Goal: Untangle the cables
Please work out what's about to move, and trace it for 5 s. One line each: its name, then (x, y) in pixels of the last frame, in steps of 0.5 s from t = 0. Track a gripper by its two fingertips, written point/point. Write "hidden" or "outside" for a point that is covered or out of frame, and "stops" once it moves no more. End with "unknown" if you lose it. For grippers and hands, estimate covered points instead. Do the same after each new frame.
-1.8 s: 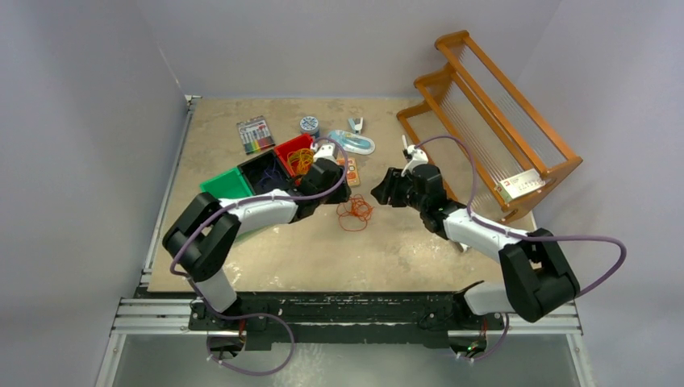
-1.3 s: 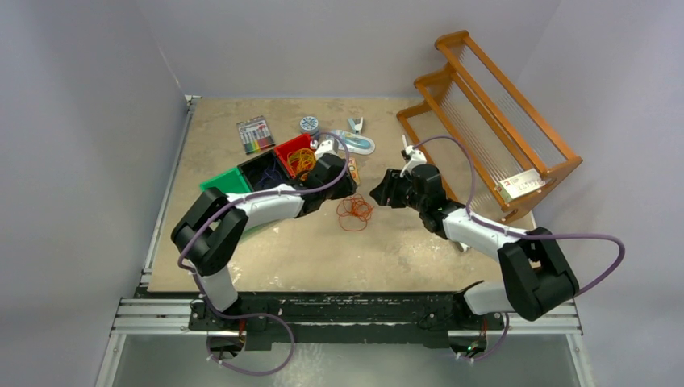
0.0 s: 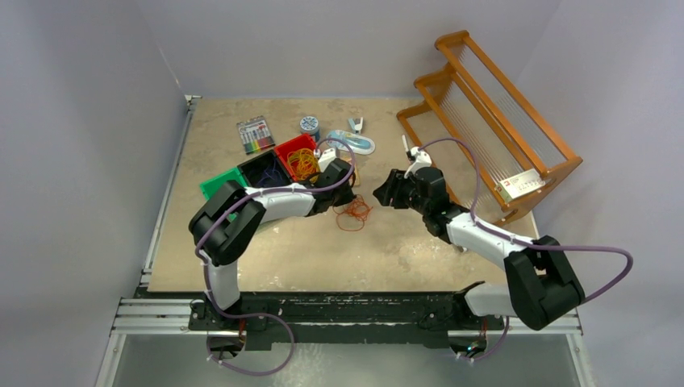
long orange cable: (354, 210) (348, 194) (354, 198) (359, 187) (365, 177) (366, 159) (335, 134) (303, 114) (275, 94) (234, 86) (182, 86)
short orange cable: (354, 214) (349, 198) (359, 209) (361, 208) (363, 207) (365, 203) (358, 199) (349, 196) (351, 195) (354, 196) (357, 199)
robot's left gripper: (351, 195)/(352, 195) (357, 172)/(358, 172) (361, 169)/(362, 169) (366, 170)/(367, 170) (373, 141)/(374, 141) (353, 105)/(354, 105) (319, 74)/(321, 74) (283, 46)/(284, 46) (252, 29)/(253, 28) (201, 21)/(203, 21) (126, 29)/(128, 28)
robot's right gripper: (375, 192)/(387, 192) (370, 183)/(388, 181) (363, 178)/(379, 174) (357, 177)/(369, 175) (354, 177)/(363, 176) (357, 192)/(364, 191) (359, 198)/(364, 198) (361, 201)/(363, 201) (363, 203)/(363, 203) (368, 204)/(368, 204) (370, 204)/(370, 204)

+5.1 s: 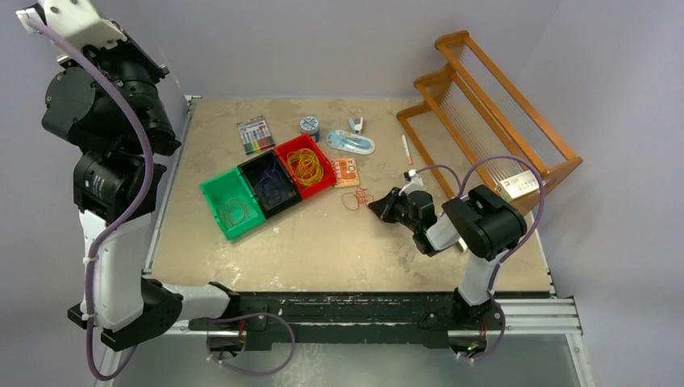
long orange cable: (174, 83) (261, 160) hidden (265, 188) (240, 193) (215, 191) (241, 185) (218, 203) (225, 206) (231, 210) (234, 213)
robot's left gripper: (119, 30)/(121, 29) (183, 54)/(185, 53) (198, 70)/(200, 70) (197, 110)/(199, 110) (197, 118)/(199, 118) (191, 79)/(193, 78) (190, 89)/(192, 88) (194, 111)/(196, 111) (200, 133)/(202, 133) (218, 170)/(219, 169) (222, 185)/(223, 184)
robot's right gripper: (370, 203)/(370, 203) (374, 191)/(378, 190) (384, 175)/(398, 174) (383, 177)/(397, 176) (379, 176)/(394, 175) (379, 176)/(394, 174) (378, 174)/(393, 173) (375, 174)/(390, 172) (375, 174)/(390, 171) (365, 174)/(381, 167) (350, 164)/(366, 152)

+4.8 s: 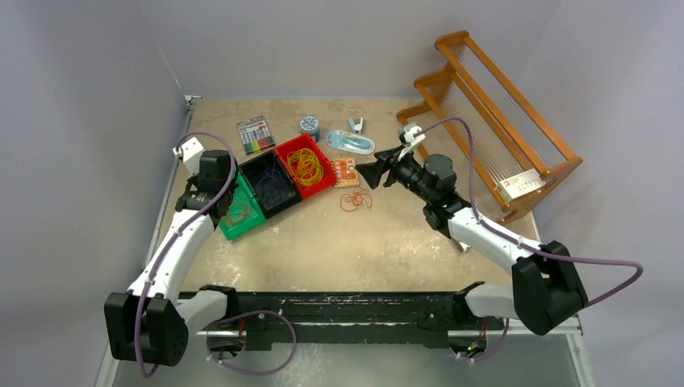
robot's left gripper: (220, 185)/(221, 184) (227, 179)/(228, 178) (229, 194)/(230, 193) (220, 194)/(229, 185) (219, 183)/(231, 172) (256, 175)/(270, 168) (259, 176)/(272, 169) stops
robot's right gripper: (356, 166)/(373, 154) (347, 170)/(362, 158) (346, 172)/(361, 159) (348, 169)/(365, 158) (364, 170)/(381, 168) (359, 181)/(370, 179) (357, 195)/(364, 193) (360, 195)/(361, 195) (359, 188)/(366, 185) (349, 206)/(360, 201) (355, 201)/(358, 200)

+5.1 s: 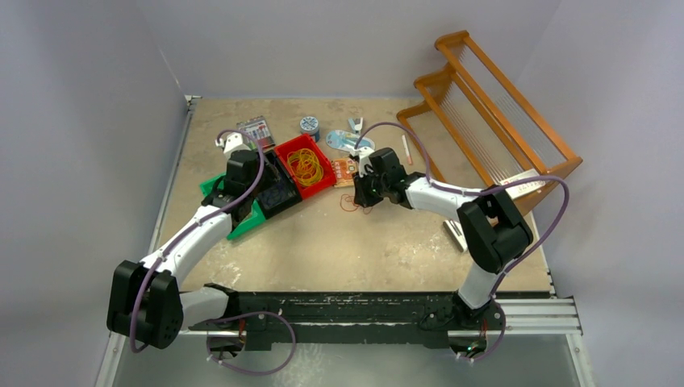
short orange cable: (356, 202) (356, 201) (361, 196) (346, 171) (343, 171) (340, 171) (336, 172) (331, 174) (331, 173) (331, 167) (316, 157)
robot's left gripper: (263, 175)/(275, 169) (263, 175)/(275, 169) (267, 172)/(279, 166) (282, 155)/(294, 151) (291, 155)/(302, 152) (308, 160)/(315, 153) (314, 163)/(320, 155) (318, 160)/(322, 153) (321, 158)/(321, 157) (318, 146)/(319, 146) (309, 137)/(309, 137)
robot's right gripper: (355, 201)/(358, 199) (354, 202)/(358, 200) (354, 191)/(354, 191) (351, 163)/(351, 163) (343, 163)/(343, 163) (341, 159)/(341, 159) (339, 159)/(339, 159) (332, 166)/(332, 166) (332, 168)/(332, 168) (345, 171)/(345, 171) (351, 173)/(352, 173)

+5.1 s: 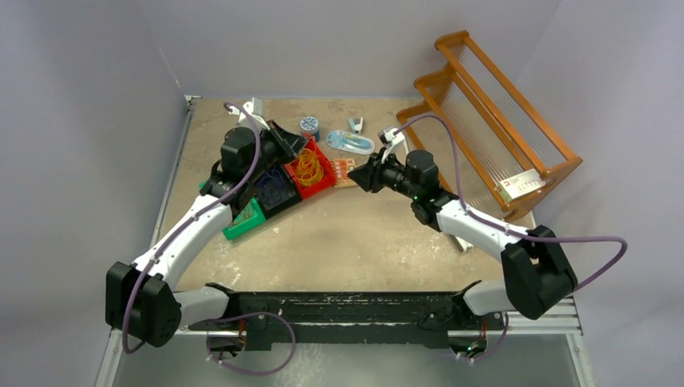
short orange cable: (311, 155) (268, 161) (245, 173) (234, 188) (230, 199) (232, 204) (235, 207) stops
robot's left gripper: (306, 138)/(307, 138) (252, 125)/(253, 124) (221, 141)/(222, 141) (213, 151)/(214, 150) (210, 160)/(211, 159) (228, 180)/(229, 180) (234, 194)/(235, 193) (230, 201)/(232, 200) (212, 187)/(225, 177) (216, 176)/(234, 163) (251, 151)/(276, 144)
robot's right gripper: (348, 173)/(352, 170) (342, 174)/(347, 169) (339, 170)/(345, 166) (338, 172)/(345, 168) (337, 174)/(344, 169) (337, 174)/(344, 169) (337, 175)/(344, 169) (337, 177)/(343, 171) (339, 177)/(345, 171) (356, 158)/(373, 152) (403, 132)/(436, 127)

